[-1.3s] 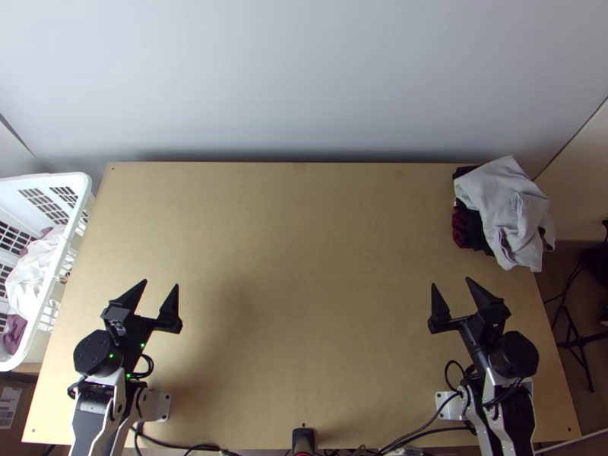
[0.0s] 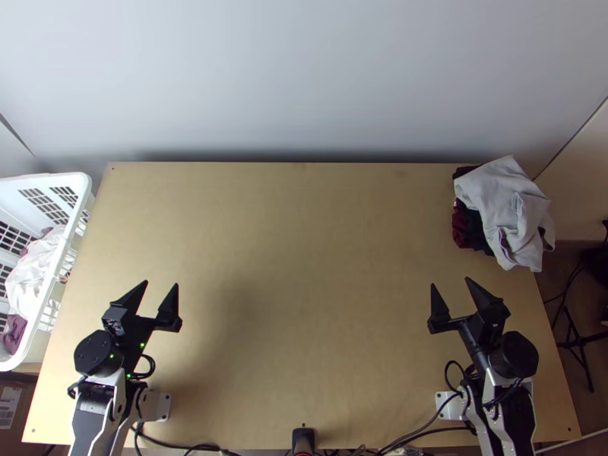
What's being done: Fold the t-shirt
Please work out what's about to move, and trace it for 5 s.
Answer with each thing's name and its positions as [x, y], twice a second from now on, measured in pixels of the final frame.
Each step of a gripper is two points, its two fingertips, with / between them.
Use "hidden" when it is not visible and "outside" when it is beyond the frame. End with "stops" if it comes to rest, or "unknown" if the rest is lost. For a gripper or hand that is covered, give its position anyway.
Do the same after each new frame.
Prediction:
robot's left gripper: [151, 284]/[182, 288] [147, 282]/[179, 286] [129, 258]/[164, 261] [116, 223]/[154, 225] [117, 175]/[155, 173] [106, 159]/[142, 155] [40, 189]/[75, 178] outside/[20, 211] outside/[17, 253] [5, 291]/[34, 277] [18, 296]/[45, 283]
robot's right gripper: [428, 285]/[465, 277] [433, 281]/[471, 275] [443, 266]/[483, 257] [451, 210]/[492, 204] [440, 144]/[480, 143] [422, 137]/[461, 134] [368, 158]/[403, 148] [352, 181]/[385, 169] [352, 191]/[385, 178] [356, 194]/[390, 181] [359, 196]/[393, 184]

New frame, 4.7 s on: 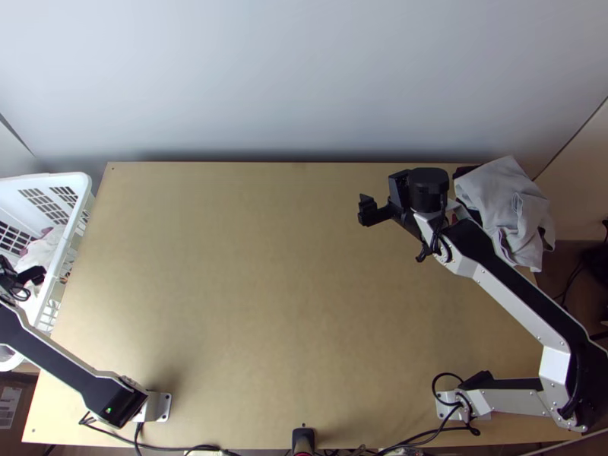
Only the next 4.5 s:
white t-shirt: [36, 273] [36, 274] [35, 273] [23, 274] [31, 231] [53, 202] [130, 222] [217, 232] [261, 233] [274, 231]
robot's left gripper: [11, 294]/[39, 281] [30, 293]/[47, 284] [27, 277]/[27, 277] outside outside [48, 118]/[48, 118] [175, 134]/[175, 134] [265, 119]/[265, 119] [360, 120]/[360, 120] [352, 116]/[352, 116]
robot's right gripper: [357, 195]/[391, 183] [360, 199]/[394, 186] [363, 204]/[397, 192] [363, 204]/[396, 191] [365, 209]/[398, 197] [379, 218]/[413, 210] [412, 213]/[447, 213] [418, 227]/[452, 229] [421, 235]/[455, 237] [425, 233]/[459, 236]

